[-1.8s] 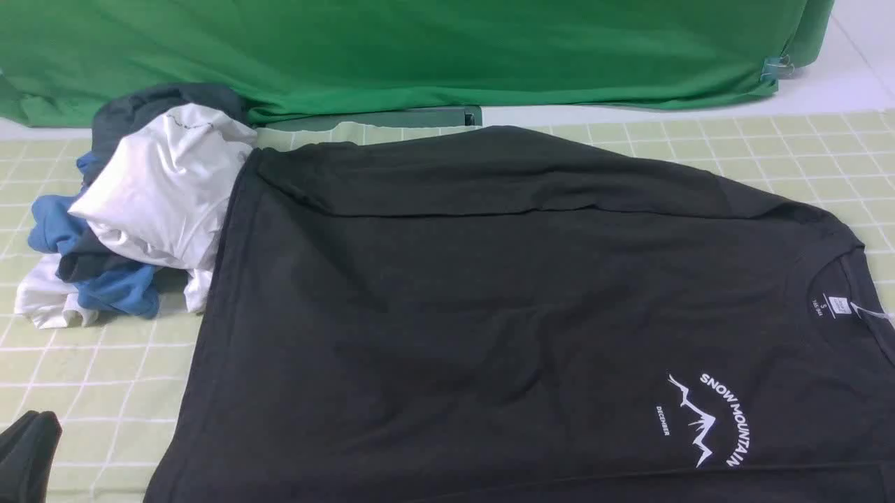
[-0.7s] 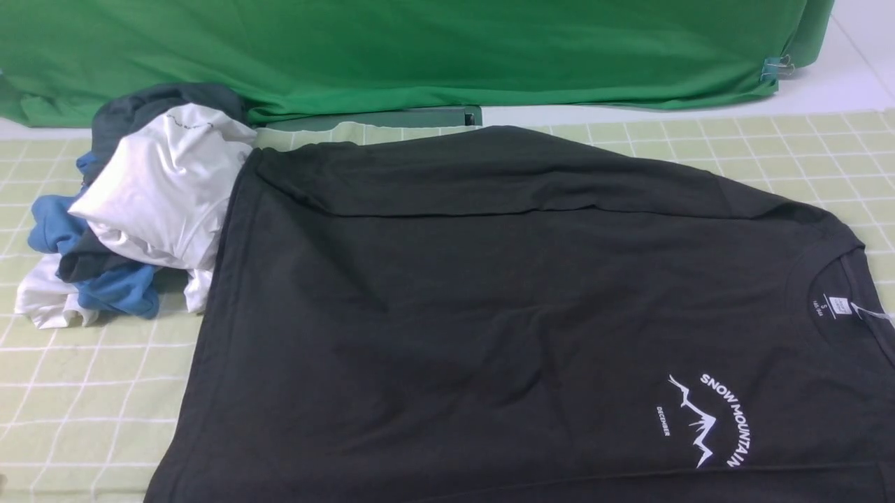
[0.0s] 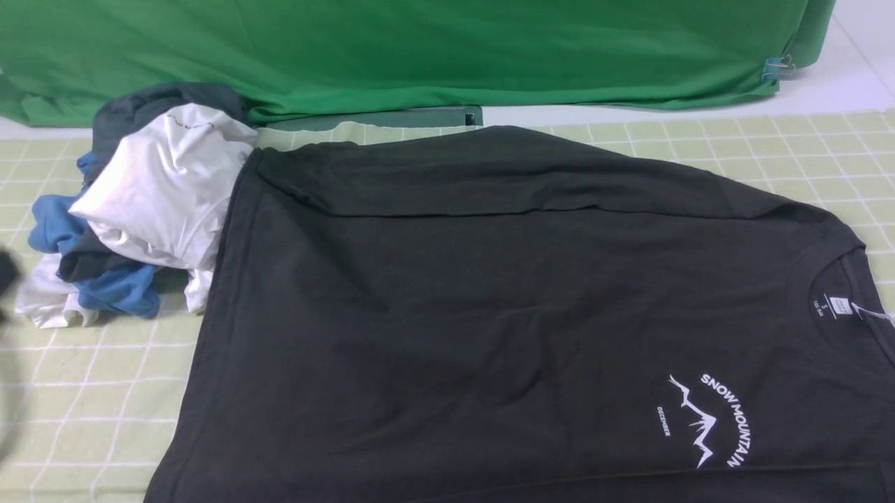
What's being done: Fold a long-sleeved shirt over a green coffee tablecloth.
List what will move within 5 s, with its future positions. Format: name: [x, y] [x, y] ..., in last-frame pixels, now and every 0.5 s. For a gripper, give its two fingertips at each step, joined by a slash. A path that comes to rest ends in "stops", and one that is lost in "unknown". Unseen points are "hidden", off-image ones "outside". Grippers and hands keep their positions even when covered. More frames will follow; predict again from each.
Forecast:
robot's left gripper: outside outside outside outside outside [216, 372]/[217, 373] [227, 182]/[228, 183] [254, 169]/[260, 172] [227, 193]/[260, 208] [282, 374]/[283, 374] [245, 418]/[245, 418]
robot's right gripper: outside outside [856, 295]/[857, 295] [855, 276]/[856, 275] [855, 276]/[857, 275] [855, 269]/[858, 268] [855, 267]/[859, 266] [846, 326]/[852, 324] [742, 452]/[775, 427] outside/[683, 477] outside

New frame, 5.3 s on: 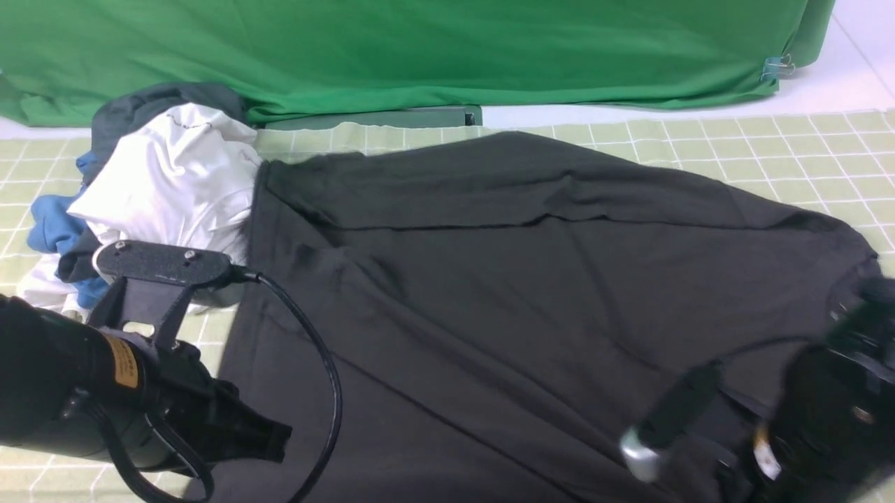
black long-sleeved shirt: [526, 341] [555, 358] [557, 361] [555, 361] [552, 361] stops
robot's left gripper: [236, 434]/[237, 434] [229, 450]/[231, 450] outside outside outside outside [179, 343]/[212, 344] [280, 243]/[300, 239] [286, 268]/[341, 252] [320, 253]/[327, 251] [290, 217]/[293, 217]
robot's right gripper: outside outside outside outside outside outside outside outside outside outside [762, 391]/[773, 382]

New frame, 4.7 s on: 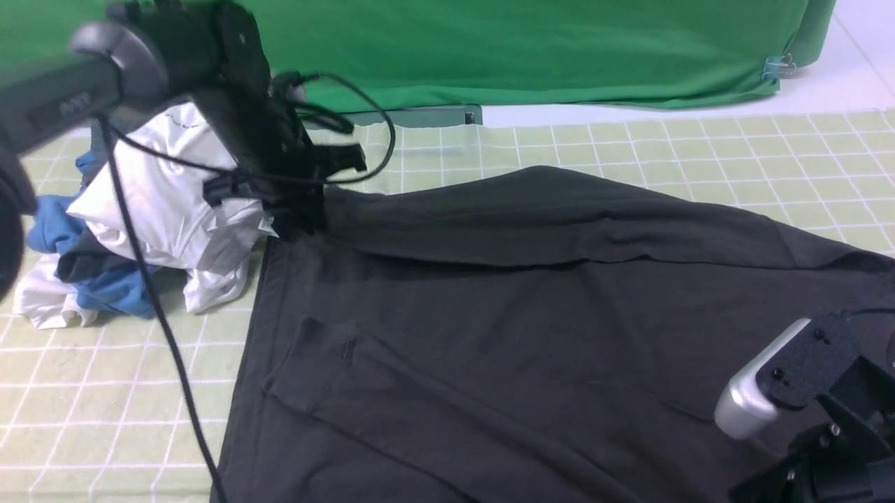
robot's left gripper: [317, 227]/[320, 227] [276, 256]/[279, 255] [254, 409]/[258, 409] [268, 467]/[282, 466] [226, 465]/[299, 468] [235, 247]/[239, 246] [271, 226]/[301, 224] [274, 229]/[323, 228] [290, 230]/[294, 230] [289, 191]/[290, 191] [292, 183]/[293, 183]
robot's right gripper: outside [796, 324]/[798, 323] [819, 311]/[820, 310] [819, 311]/[821, 310] [843, 293]/[849, 290] [854, 282]/[859, 279] [823, 258]/[830, 255] [799, 232]/[808, 228] [722, 218]/[752, 201] [625, 225]/[657, 209] [605, 253]/[629, 237]

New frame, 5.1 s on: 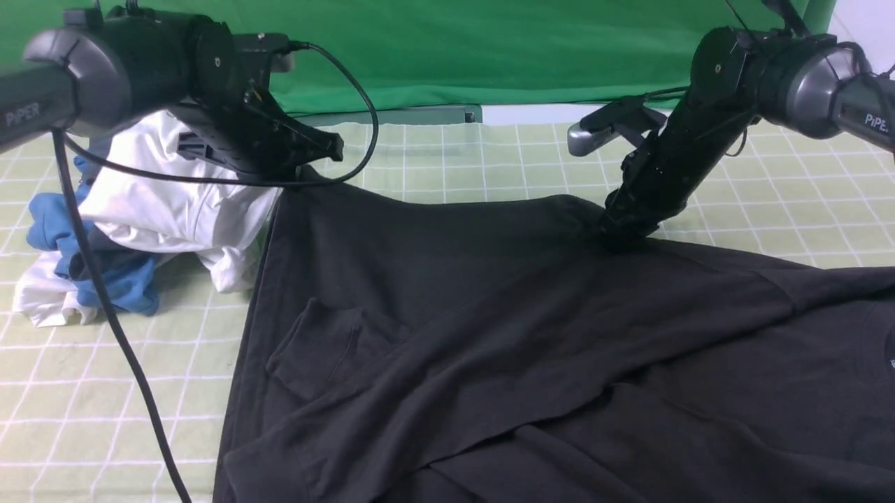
black long-sleeved shirt: [538, 366] [547, 330] [551, 340] [551, 340] [551, 340] [551, 340] [550, 341] [547, 344] [547, 345] [554, 320] [538, 267]
robot's left gripper: [293, 178]/[295, 178] [292, 136]/[293, 136] [287, 118]/[309, 118] [251, 161]/[265, 162] [258, 502]/[260, 502] outside outside outside outside [219, 430]/[222, 431] [237, 197]/[239, 197]
robot's right gripper: [608, 244]/[622, 234] [625, 155]/[628, 154] [626, 148]/[655, 130] [772, 65]/[773, 64] [816, 271]/[817, 270] [818, 346]/[819, 345] [829, 382]/[831, 381] outside/[791, 472] outside [782, 457]/[784, 453] [743, 235]/[745, 232]

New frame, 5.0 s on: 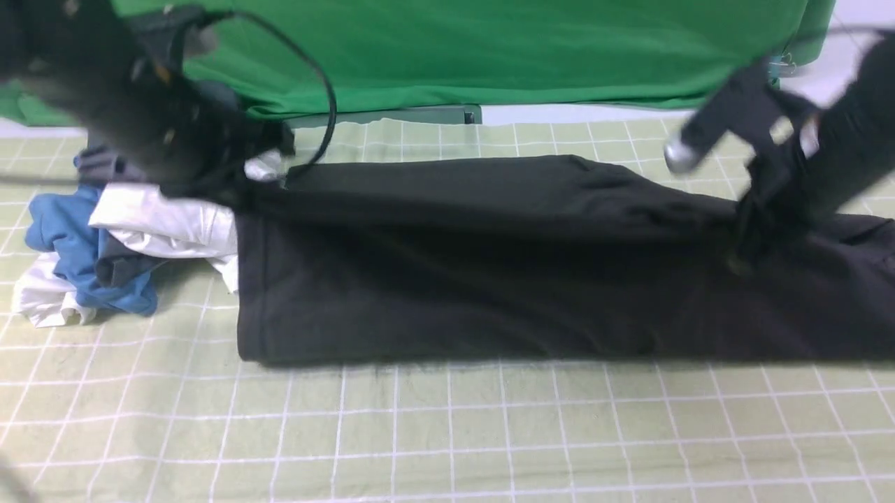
black long-sleeved shirt: [538, 267] [541, 235] stops
robot's left gripper: [237, 197]/[239, 197] [274, 151]/[276, 151] [275, 140]/[287, 137] [258, 108]/[277, 105] [439, 194]/[439, 194] [407, 152]/[408, 152] [346, 42]/[347, 42] [295, 202]/[296, 202] [254, 273]/[308, 274] [271, 312]/[330, 308] [301, 295]/[306, 295]
robot's right gripper: [743, 235]/[745, 232] [669, 156]/[671, 153] [631, 155]/[645, 143] [659, 94]/[665, 90] [640, 125]/[641, 125] [672, 128]/[673, 127] [877, 201]/[880, 200] outside outside outside [890, 253]/outside

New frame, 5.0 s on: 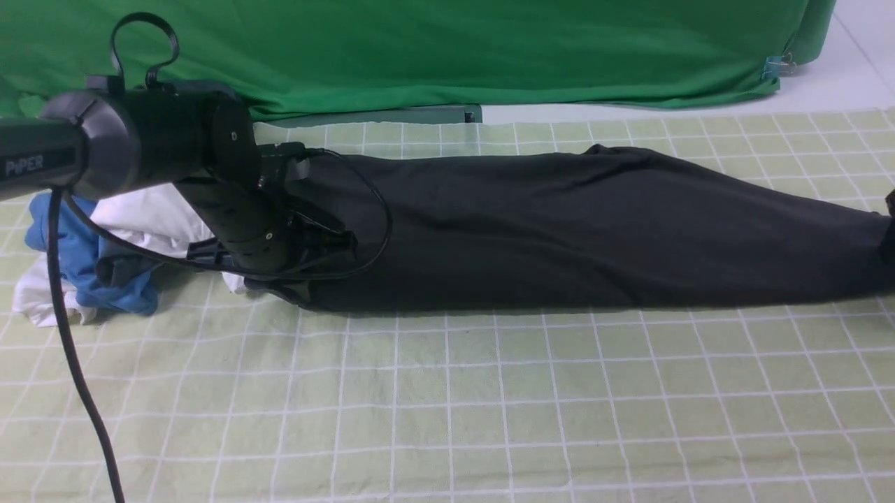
black long-sleeved shirt: [543, 235] [551, 249] [545, 330] [535, 349] [533, 349] [533, 345] stops
robot's left gripper: [301, 295]/[306, 295] [295, 296]/[300, 296] [262, 415]/[268, 414] [231, 444]/[280, 441] [182, 357]/[216, 361] [237, 405]/[237, 406] [234, 409]/[235, 409] [194, 393]/[236, 396] [216, 442]/[235, 445] [195, 458]/[196, 458] [214, 410]/[215, 410]
robot's right gripper: [890, 253]/outside outside outside outside [751, 207]/[752, 207] [604, 267]/[605, 266] [620, 206]/[623, 206] [744, 134]/[745, 134] [842, 151]/[844, 151] outside outside

